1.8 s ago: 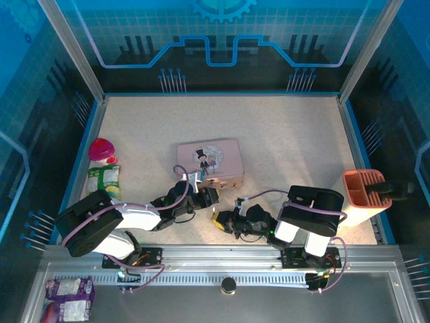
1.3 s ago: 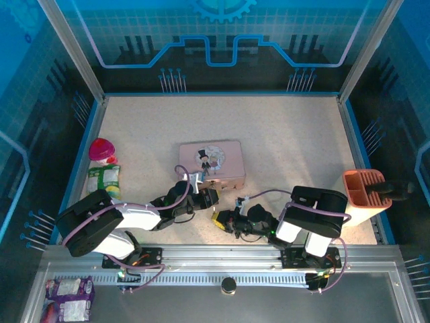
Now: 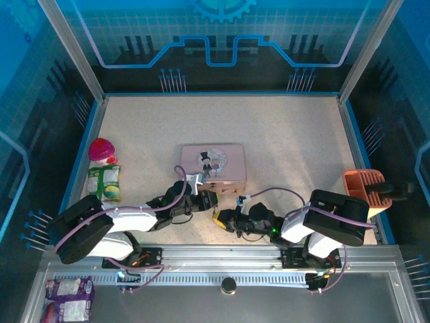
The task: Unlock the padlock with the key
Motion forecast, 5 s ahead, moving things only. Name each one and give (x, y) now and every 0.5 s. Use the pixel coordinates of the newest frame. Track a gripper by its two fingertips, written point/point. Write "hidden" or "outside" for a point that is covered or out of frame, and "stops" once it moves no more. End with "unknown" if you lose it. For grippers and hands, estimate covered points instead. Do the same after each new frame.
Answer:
robot's left gripper: (218, 197)/(219, 197) (219, 197)/(221, 197) (219, 198)/(221, 197) (221, 200)/(222, 200) (222, 203)/(224, 202) (223, 204)/(224, 204) (222, 204)/(224, 203) (219, 198)/(221, 197) (213, 197)/(215, 195) stops
robot's right gripper: (215, 217)/(215, 217) (216, 217)/(216, 217) (219, 215)/(219, 215) (220, 215)/(220, 215) (222, 216)/(223, 216) (224, 216)/(224, 216) (225, 210)/(228, 212) (233, 197)/(240, 196) (224, 208)/(230, 201) (218, 213)/(222, 206) (214, 213)/(217, 208)

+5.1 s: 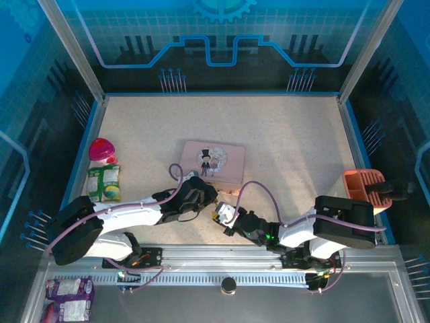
small metal key: (216, 205) (216, 204) (216, 204) (217, 205) (218, 205) (221, 204) (225, 203) (226, 203) (226, 198) (227, 195) (228, 194)
robot's left gripper: (214, 194)/(215, 192) (213, 192)/(215, 191) (213, 193)/(215, 191) (214, 194)/(216, 193) (214, 195)/(216, 193) (215, 191)/(217, 190) (214, 196)/(220, 192) (204, 192)/(215, 185) (168, 176)/(185, 169) (178, 170)/(195, 166) (183, 171)/(198, 167)
robot's right gripper: (214, 212)/(217, 207) (217, 209)/(220, 205) (218, 206)/(220, 203) (218, 207)/(219, 205) (219, 205)/(219, 205) (220, 202)/(221, 201) (222, 203)/(223, 203) (226, 203)/(226, 203) (227, 201)/(228, 201) (229, 191)/(230, 191) (224, 187)/(231, 185)

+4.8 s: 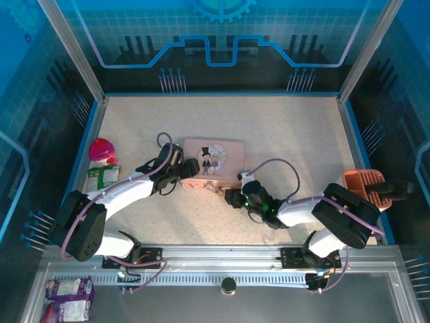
pink tin box: (213, 165) (214, 163) (215, 160) (216, 159) (216, 159) (218, 159) (219, 155) (218, 151) (217, 148) stops
brass padlock: (216, 189) (220, 186) (224, 183) (224, 183) (224, 185) (226, 188) (230, 181) (233, 176) (234, 168) (237, 161) (240, 155)
small metal key: (227, 195) (230, 193) (233, 191) (234, 192) (232, 195) (231, 200) (230, 193) (229, 188) (228, 178) (231, 171) (235, 166)
robot's left gripper: (180, 170)/(196, 166) (186, 172)/(201, 169) (186, 172)/(201, 168) (184, 171)/(199, 167) (184, 171)/(199, 167) (187, 174)/(201, 169) (196, 175)/(209, 169) (201, 174)/(213, 168) (203, 173)/(215, 168) (203, 185)/(216, 180) (200, 188)/(213, 183)
robot's right gripper: (227, 191)/(233, 190) (228, 187)/(235, 183) (227, 189)/(234, 184) (227, 189)/(231, 186) (227, 193)/(229, 191) (229, 194)/(231, 193) (230, 187)/(232, 187) (229, 180)/(231, 181) (228, 172)/(229, 173) (233, 163)/(234, 164) (238, 161)/(239, 162)

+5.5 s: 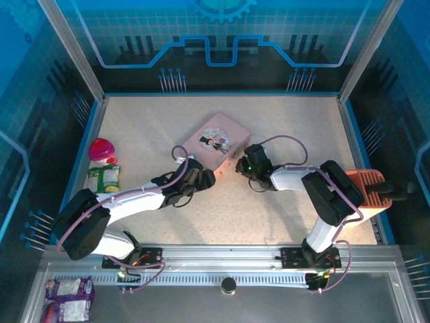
brass padlock: (243, 155) (242, 164) (239, 185) (242, 198) (242, 202) stops
small metal key: (239, 166) (242, 176) (245, 197) (248, 210) (246, 214) stops
robot's left gripper: (197, 181)/(211, 177) (180, 177)/(196, 177) (164, 178)/(181, 182) (163, 181)/(181, 185) (163, 181)/(181, 186) (161, 181)/(179, 184) (143, 173)/(168, 170) (140, 154)/(167, 153) (143, 157)/(167, 160) (137, 150)/(161, 150) (135, 150)/(158, 148)
robot's right gripper: (240, 165)/(242, 165) (236, 165)/(238, 165) (238, 197)/(240, 196) (241, 208)/(243, 207) (240, 212)/(244, 211) (241, 209)/(248, 206) (242, 178)/(262, 168) (249, 164)/(274, 153) (263, 159)/(287, 148) (266, 160)/(289, 150) (272, 158)/(294, 151)

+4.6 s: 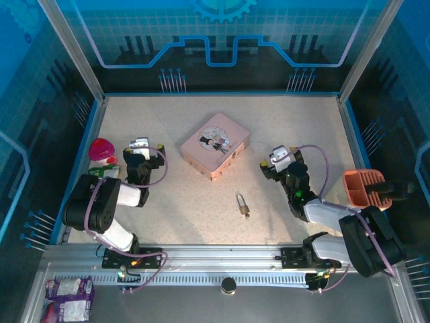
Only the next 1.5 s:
robot's right gripper: (267, 159)/(289, 149) (274, 158)/(296, 151) (276, 150)/(299, 146) (277, 150)/(299, 146)

